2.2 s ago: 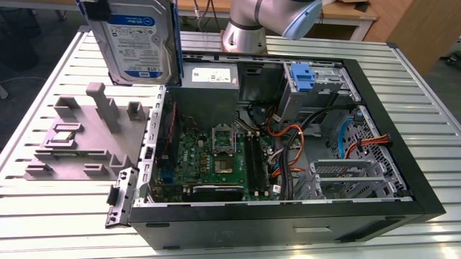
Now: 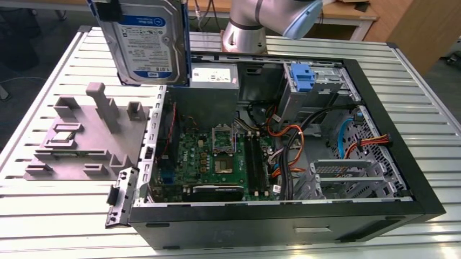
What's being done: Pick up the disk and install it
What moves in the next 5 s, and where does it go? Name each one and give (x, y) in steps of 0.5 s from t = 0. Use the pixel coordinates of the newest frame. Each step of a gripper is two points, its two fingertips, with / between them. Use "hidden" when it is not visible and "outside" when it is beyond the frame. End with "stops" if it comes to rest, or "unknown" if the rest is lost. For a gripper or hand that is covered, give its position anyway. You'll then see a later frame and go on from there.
hard disk in blue caddy: (145, 39) (147, 39) (149, 39) (151, 39) (153, 39) (156, 40) (158, 42) (161, 45) (165, 50) (180, 52) (198, 53)
gripper: (118, 10)/(113, 22) (120, 10)/(115, 22) (123, 10)/(118, 22) (125, 10)/(120, 22) (126, 10)/(121, 22) (130, 11)/(125, 23) (133, 12)/(129, 24) (132, 16)/(127, 29) (135, 22)/(130, 35) (153, 24)/(150, 37) (172, 27)/(170, 39)

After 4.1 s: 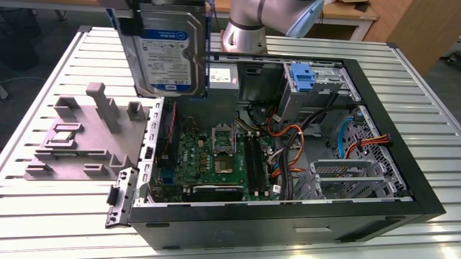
hard disk in blue caddy: (166, 51) (184, 52) (201, 53) (215, 54) (222, 55) (225, 55) (234, 56) (243, 56) (247, 56) (251, 57) (254, 58)
gripper: (138, 23)/(134, 36) (157, 25)/(154, 38) (176, 27)/(174, 40) (194, 30)/(192, 43) (196, 30)/(195, 43) (200, 31)/(199, 44) (212, 32)/(212, 44) (218, 32)/(218, 44) (221, 32)/(222, 44) (226, 31)/(227, 44) (230, 33)/(231, 45)

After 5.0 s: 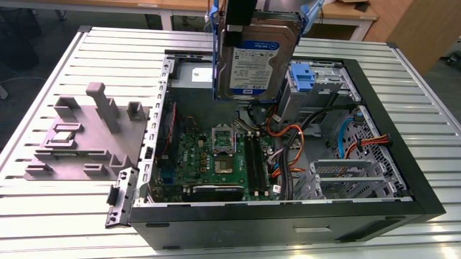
hard disk in blue caddy: (254, 58) (257, 58) (259, 59) (261, 59) (263, 60) (263, 60) (263, 60) (263, 62) (267, 63) (272, 65) (276, 68)
gripper: (230, 33)/(231, 45) (235, 34)/(236, 46) (239, 35)/(240, 47) (240, 35)/(241, 48) (240, 35)/(241, 48) (240, 36)/(241, 48) (240, 36)/(241, 48) (240, 37)/(241, 50) (242, 39)/(243, 52) (248, 39)/(249, 52) (248, 43)/(250, 56)

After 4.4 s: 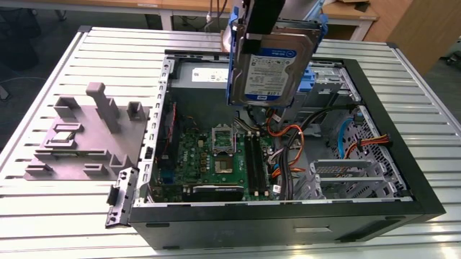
hard disk in blue caddy: (271, 64) (275, 67) (279, 70) (283, 73) (286, 75) (288, 76) (288, 76) (289, 78) (290, 81) (294, 86) (303, 87)
gripper: (247, 39)/(248, 52) (248, 42)/(249, 55) (250, 47)/(251, 60) (257, 49)/(258, 62) (265, 50)/(267, 63) (265, 50)/(267, 64) (265, 51)/(267, 65) (265, 51)/(267, 65) (266, 55)/(268, 69) (268, 61)/(271, 76) (279, 62)/(282, 76)

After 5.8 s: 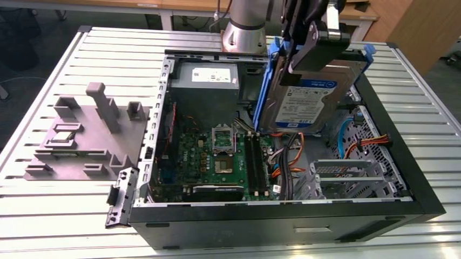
hard disk in blue caddy: (307, 92) (308, 94) (308, 94) (309, 94) (311, 94) (313, 94) (314, 96) (315, 98) (316, 100) (320, 103) (327, 106)
gripper: (283, 67)/(286, 82) (284, 69)/(287, 84) (284, 69)/(287, 84) (284, 69)/(287, 84) (287, 69)/(290, 84) (289, 69)/(292, 84) (289, 69)/(292, 84) (289, 69)/(293, 84) (290, 73)/(294, 89) (296, 75)/(300, 91) (308, 77)/(312, 93)

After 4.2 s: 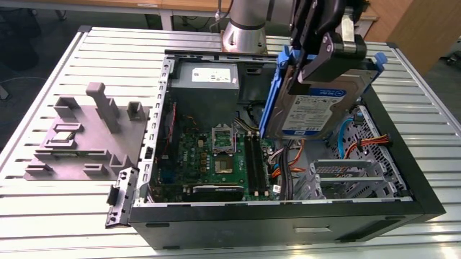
hard disk in blue caddy: (316, 101) (323, 104) (330, 108) (336, 112) (345, 115) (354, 118) (360, 120) (365, 124) (369, 129) (375, 131) (379, 134)
gripper: (291, 75)/(295, 91) (302, 76)/(306, 92) (309, 78)/(314, 94) (312, 85)/(317, 102) (321, 89)/(326, 106) (332, 92)/(337, 109) (340, 94)/(346, 111) (343, 100)/(349, 117) (348, 104)/(355, 121) (357, 106)/(365, 123) (360, 108)/(367, 126)

